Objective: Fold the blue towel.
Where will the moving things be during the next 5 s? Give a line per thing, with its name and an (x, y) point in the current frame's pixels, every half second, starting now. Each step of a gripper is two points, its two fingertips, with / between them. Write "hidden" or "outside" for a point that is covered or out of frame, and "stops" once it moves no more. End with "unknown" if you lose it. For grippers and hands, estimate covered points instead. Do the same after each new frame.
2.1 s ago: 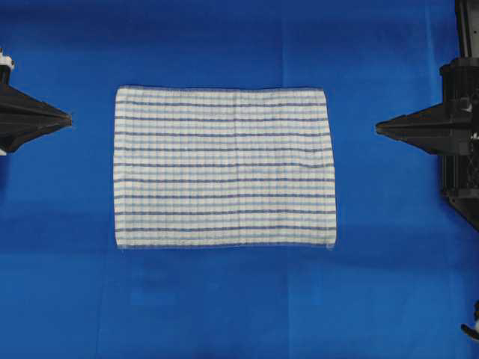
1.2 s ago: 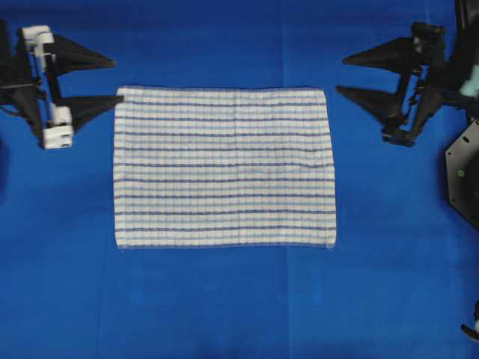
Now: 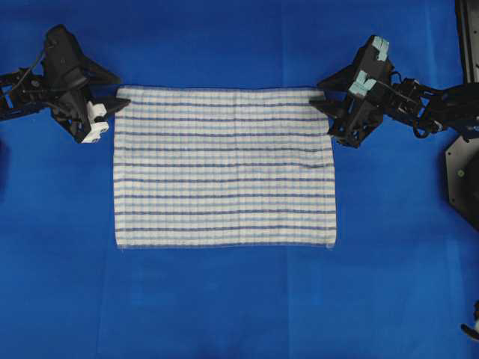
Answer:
blue-striped white towel: (225, 168) (224, 167) (224, 166) (224, 166) (225, 180) (224, 202) stops
robot's left gripper: (120, 82)/(129, 103) (128, 94)/(130, 97) (124, 87)/(126, 91) (124, 89)/(126, 93) (124, 142)/(124, 147) (115, 194)/(114, 199) (118, 201)/(117, 206) (120, 188)/(114, 221) (126, 158)/(126, 192) (133, 153)/(136, 183) (139, 169)/(139, 173)
robot's right gripper: (312, 103)/(323, 85) (317, 96)/(319, 93) (317, 90)/(319, 87) (318, 91)/(320, 89) (328, 131)/(329, 128) (338, 190)/(338, 186) (334, 200)/(334, 196) (330, 221)/(333, 180) (325, 197)/(331, 159) (319, 183)/(329, 149) (322, 168)/(323, 165)

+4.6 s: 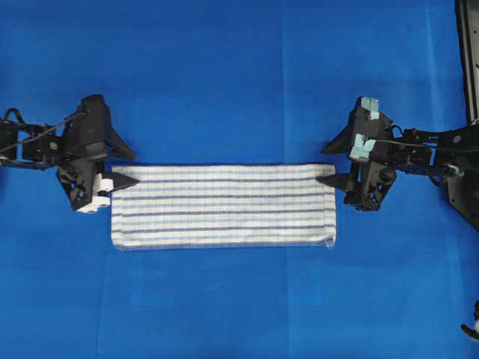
blue-striped white towel: (223, 206) (224, 203) (228, 196) (235, 187) (240, 168) (254, 147) (292, 140) (291, 135) (274, 139) (255, 146) (244, 144)
robot's left gripper: (135, 157)/(138, 182) (139, 169)/(139, 173) (137, 168)/(138, 172) (142, 186)/(142, 191) (177, 207)/(177, 212) (246, 226)/(246, 231) (309, 234)/(309, 238) (306, 229)/(307, 234) (251, 222)/(252, 226) (238, 223)/(239, 227) (235, 210)/(239, 224)
robot's right gripper: (320, 181)/(329, 152) (322, 168)/(323, 165) (327, 168)/(327, 165) (335, 170)/(335, 166) (312, 117)/(313, 113) (289, 60)/(290, 57) (297, 30)/(299, 27) (292, 29)/(294, 26) (251, 31)/(253, 27) (238, 36)/(240, 33) (233, 55)/(247, 25)

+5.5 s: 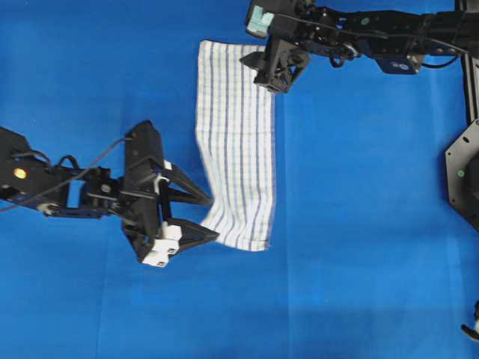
blue-striped white towel: (237, 145) (234, 147) (234, 147) (234, 147) (234, 147) (234, 147) (234, 146) (234, 145) (235, 143) (236, 147) (235, 171)
robot's left gripper: (210, 199)/(218, 237) (181, 156)/(187, 196) (156, 117)/(164, 158) (152, 102)/(162, 142) (172, 44)/(191, 79) (194, 30)/(216, 60) (206, 44)/(215, 56) (214, 52)/(216, 55) (215, 42)/(218, 46) (215, 60)/(217, 64) (207, 133)/(209, 138)
robot's right gripper: (239, 61)/(255, 29) (268, 69)/(285, 36) (302, 113)/(315, 78) (305, 123)/(317, 88) (282, 72)/(301, 42) (265, 63)/(285, 37) (268, 60)/(279, 45) (271, 57)/(273, 54) (269, 48)/(272, 45) (273, 58)/(275, 54) (277, 124)/(278, 119)

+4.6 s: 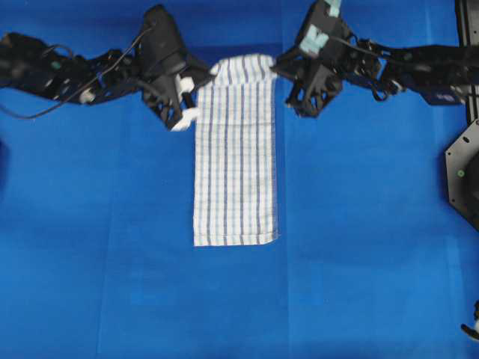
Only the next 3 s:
blue-striped white towel: (236, 151) (235, 177) (235, 189) stops
robot's left gripper: (215, 73)/(217, 78) (208, 155)/(209, 161) (215, 210)/(215, 215) (214, 209)/(214, 215) (211, 191)/(212, 231) (197, 173)/(198, 214) (155, 147)/(152, 194)
robot's right gripper: (274, 70)/(276, 66) (276, 139)/(278, 134) (276, 185)/(277, 180) (274, 191)/(275, 187) (270, 213)/(274, 183) (270, 222)/(273, 176) (316, 183)/(316, 131)

